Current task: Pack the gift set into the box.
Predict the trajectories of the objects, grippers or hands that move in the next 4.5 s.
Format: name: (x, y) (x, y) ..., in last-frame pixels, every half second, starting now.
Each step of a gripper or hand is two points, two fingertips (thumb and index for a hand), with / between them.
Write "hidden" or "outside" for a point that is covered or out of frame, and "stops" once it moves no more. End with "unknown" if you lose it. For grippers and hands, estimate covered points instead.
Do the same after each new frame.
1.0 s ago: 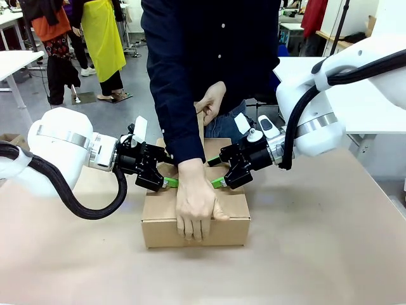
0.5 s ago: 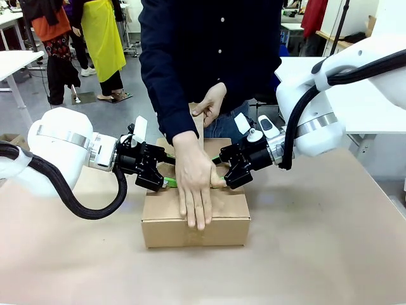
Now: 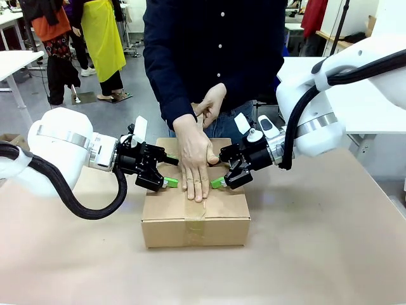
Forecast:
brown packing tape strip: (195, 178) (195, 179) (195, 181) (195, 184) (195, 185) stops
brown packing tape roll: (199, 114) (200, 116) (199, 118) (200, 125) (201, 130) (209, 130) (221, 128) hidden hidden hidden
hand on the left: (218, 160)/(205, 197) (215, 150)/(204, 184) (215, 143)/(202, 175) (214, 133)/(202, 162) (210, 122)/(201, 148) (210, 122)/(199, 140) (204, 134)/(195, 144) (205, 136)/(194, 144) outside outside
hand on the right: (194, 114)/(204, 127) (196, 115)/(207, 126) (196, 111)/(204, 122) (201, 122)/(206, 132) (202, 124)/(207, 136) (203, 121)/(213, 135) (218, 122)/(229, 136) (236, 139)/(240, 145) outside (237, 143)/(243, 151)
robot's left gripper: (178, 185)/(179, 163) (178, 185)/(179, 163) (178, 185)/(179, 163) (178, 185)/(179, 163) (178, 185)/(179, 163) (178, 185)/(179, 163) (178, 185)/(179, 163) (178, 185)/(179, 163) (168, 179)/(171, 158) (57, 163)/(62, 151)
robot's right gripper: (208, 166)/(211, 185) (208, 166)/(211, 185) (208, 166)/(211, 185) (208, 166)/(211, 185) (208, 166)/(211, 185) (208, 166)/(211, 185) (208, 166)/(211, 185) (208, 166)/(211, 185) (221, 161)/(226, 175) (336, 155)/(339, 156)

